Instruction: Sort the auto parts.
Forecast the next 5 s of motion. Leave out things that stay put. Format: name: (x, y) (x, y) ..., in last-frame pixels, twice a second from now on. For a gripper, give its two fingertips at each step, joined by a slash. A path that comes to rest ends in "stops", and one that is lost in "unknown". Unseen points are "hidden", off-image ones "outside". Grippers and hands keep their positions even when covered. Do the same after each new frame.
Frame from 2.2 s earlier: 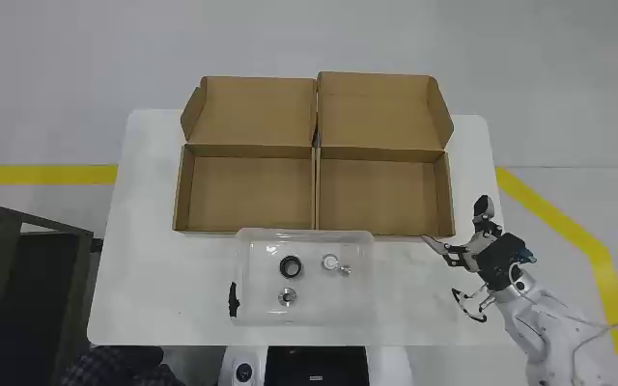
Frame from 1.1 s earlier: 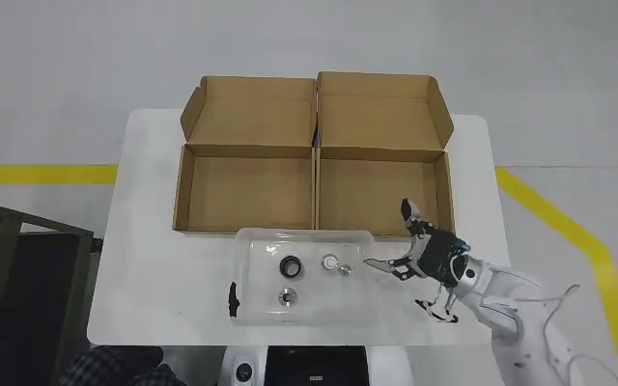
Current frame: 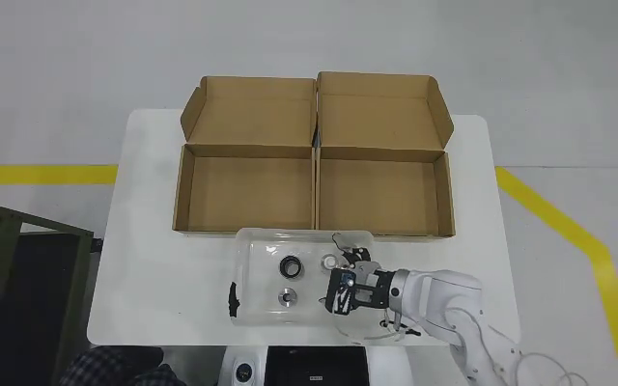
white plastic bottle: (329, 262) (329, 262) (328, 263) (326, 264) (339, 235) (358, 202) (359, 186) (348, 173) (343, 175) stops
robot's right gripper: (321, 305)/(333, 238) (319, 297)/(328, 244) (320, 274)/(324, 256) (311, 278)/(314, 260) (326, 253)/(330, 233) (349, 206)/(356, 187) (347, 195)/(355, 178) (338, 177)/(347, 163) (333, 178)/(341, 166) (328, 187)/(343, 162) (338, 206)/(370, 151)

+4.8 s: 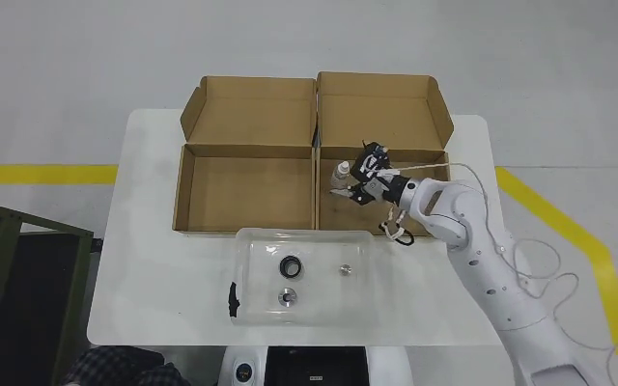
small silver-capped bottle: (345, 270) (345, 270) (345, 270) (345, 270) (345, 270) (345, 270) (342, 270) (334, 265) (338, 250) (368, 221) (377, 210)
robot's right gripper: (330, 196)/(360, 148) (340, 247)/(364, 179) (336, 303)/(339, 232) (338, 308)/(334, 242) (344, 303)/(340, 242) (341, 286)/(338, 254) (339, 274)/(338, 266) (327, 271)/(327, 263) (330, 248)/(332, 239) (365, 218)/(369, 210) (372, 213)/(376, 204)

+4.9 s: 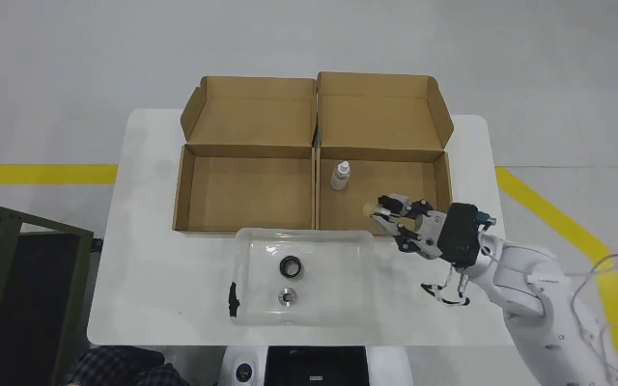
small silver-capped bottle: (378, 210) (373, 207) (372, 202) hidden hidden hidden hidden (368, 190) stops
robot's right gripper: (372, 214)/(376, 205) (357, 219)/(361, 209) (364, 199)/(367, 192) (364, 197)/(367, 190) (364, 194)/(366, 187) (355, 202)/(366, 175) (351, 214)/(369, 169) (328, 249)/(343, 195) (302, 281)/(310, 225) (288, 292)/(292, 241) (286, 287)/(289, 245)

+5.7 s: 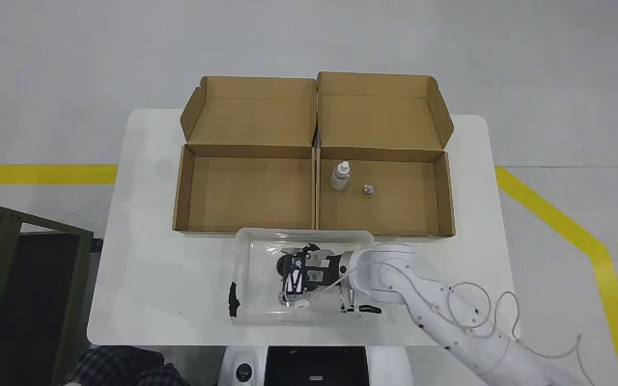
black cylindrical sleeve: (288, 266) (283, 263) (282, 257) (289, 243) (307, 226) (318, 217) (320, 213) (312, 209) (290, 197) (278, 184) (277, 170)
robot's right gripper: (283, 282)/(285, 252) (278, 280)/(280, 251) (276, 274)/(279, 242) (279, 263)/(283, 229) (300, 244)/(307, 207) (310, 234)/(318, 198) (310, 232)/(318, 196) (306, 232)/(315, 197) (280, 214)/(290, 183) (259, 198)/(269, 170) (264, 177)/(276, 154)

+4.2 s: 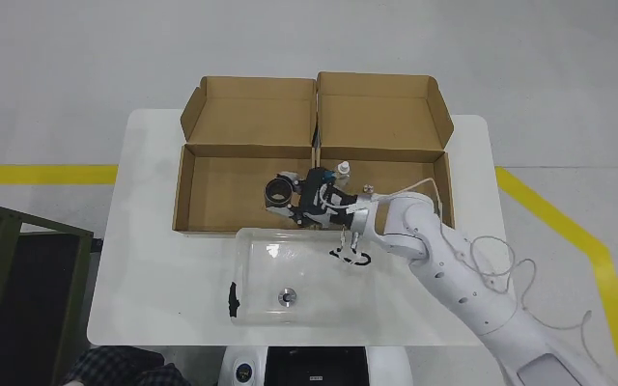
black cylindrical sleeve: (278, 192) (277, 178) (276, 164) (278, 167) (279, 171) stops
robot's right gripper: (267, 210)/(277, 180) (259, 187)/(271, 161) (267, 175)/(279, 153) (270, 178)/(282, 156) (267, 182)/(282, 155) (259, 201)/(275, 156) (271, 266)/(276, 213) (291, 300)/(286, 254) (300, 303)/(294, 261) (294, 313)/(285, 272) (287, 311)/(280, 280)

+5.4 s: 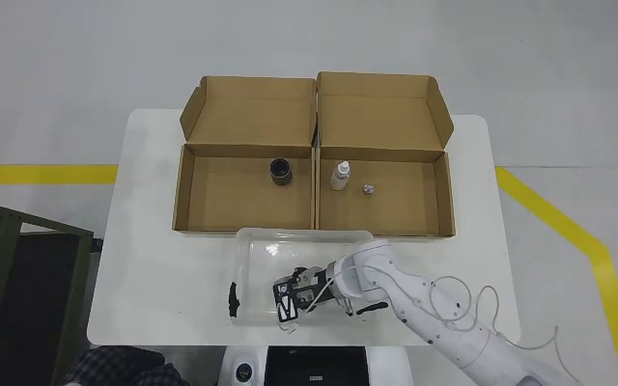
silver metal cylinder: (286, 294) (278, 281) (269, 264) (272, 238) (272, 217) (271, 199) (270, 189) (271, 192) (274, 196) stops
robot's right gripper: (284, 305)/(280, 288) (274, 299)/(271, 281) (262, 279)/(261, 257) (261, 256)/(263, 231) (263, 231)/(267, 207) (263, 205)/(268, 185) (260, 200)/(264, 182) (266, 202)/(269, 186) (271, 207)/(274, 192) (274, 209)/(276, 194) (270, 211)/(275, 187)

